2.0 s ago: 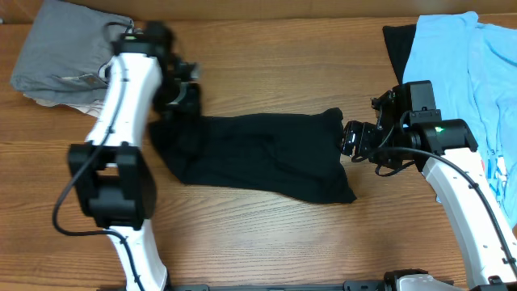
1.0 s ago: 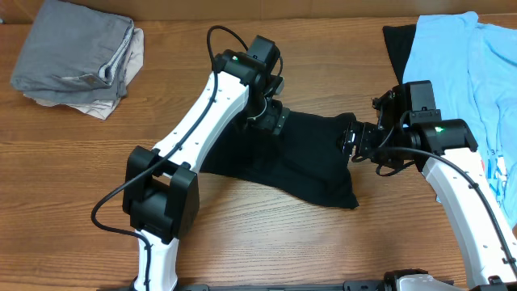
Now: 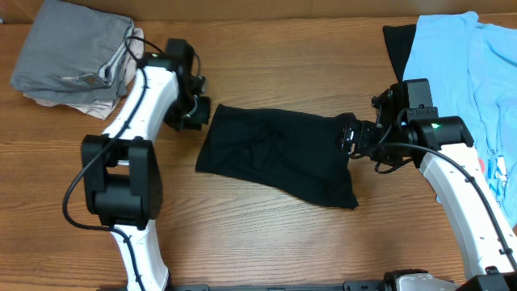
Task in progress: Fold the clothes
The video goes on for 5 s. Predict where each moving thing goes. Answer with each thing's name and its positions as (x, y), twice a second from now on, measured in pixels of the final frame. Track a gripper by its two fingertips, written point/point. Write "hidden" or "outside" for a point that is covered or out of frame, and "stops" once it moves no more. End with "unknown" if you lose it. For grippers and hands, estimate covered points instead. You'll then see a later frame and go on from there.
black garment: (279, 154) (279, 154) (279, 154) (279, 154) (279, 154) (294, 155) (313, 152) (296, 148) (272, 147) (258, 146) (258, 146)
robot's left gripper: (200, 128)/(200, 128) (240, 139)/(240, 139) (259, 151)/(259, 151) (248, 56)/(248, 57) (208, 49)/(208, 49) (201, 50)/(202, 50) (190, 50)/(190, 50) (168, 45)/(168, 45) (170, 53)/(170, 53) (179, 92)/(203, 91) (220, 141)/(249, 147)
robot's right gripper: (337, 142)/(371, 151) (337, 143)/(371, 152) (337, 143)/(371, 151) (330, 149)/(365, 159) (329, 164)/(350, 170) (338, 167)/(338, 167) (375, 151)/(375, 151) (291, 135)/(291, 135) (223, 144)/(245, 140) (300, 104)/(331, 111) (348, 98)/(380, 111)

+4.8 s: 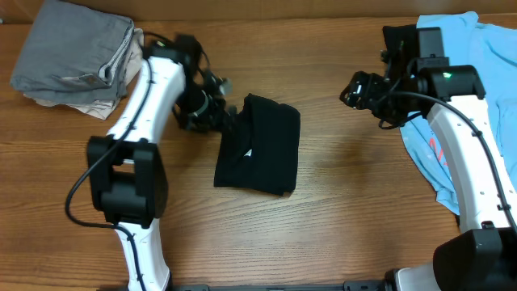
black garment: (258, 146) (258, 146) (258, 146) (256, 138) (247, 112) (204, 48) (102, 23) (82, 21) (89, 41) (84, 44) (81, 46)
robot's left gripper: (205, 131)/(234, 134) (225, 137)/(254, 143) (221, 134)/(250, 143) (243, 147)/(244, 147) (235, 108)/(236, 109) (197, 38)/(198, 38) (63, 8)/(64, 7) outside (79, 49)/(80, 47) (59, 66)/(69, 52) outside

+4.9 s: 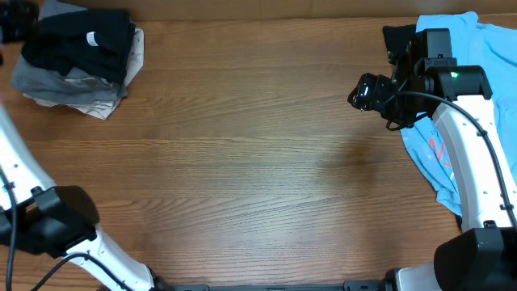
robot's left gripper: (4, 8)/(35, 4) (61, 40)/(97, 45) (58, 60)/(96, 60) outside outside outside/(28, 27) stops
robot's right gripper: (350, 101)/(382, 112) (350, 101)/(382, 113) (348, 100)/(384, 113) (380, 62)/(423, 74) (395, 71)/(442, 80) (393, 77)/(440, 81) (410, 82)/(468, 81) (385, 140)/(434, 138) (363, 167)/(404, 162) (370, 165)/(413, 164) (372, 164)/(414, 163)

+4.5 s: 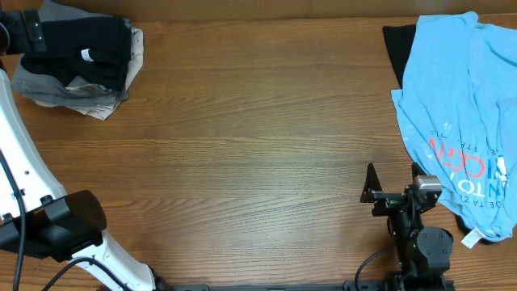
robot's left gripper: outside/(29, 29) outside/(29, 29) outside/(27, 30) outside/(48, 19) outside/(189, 24) (137, 77)/(190, 92) (131, 159)/(178, 164) (134, 168)/(179, 172) stops

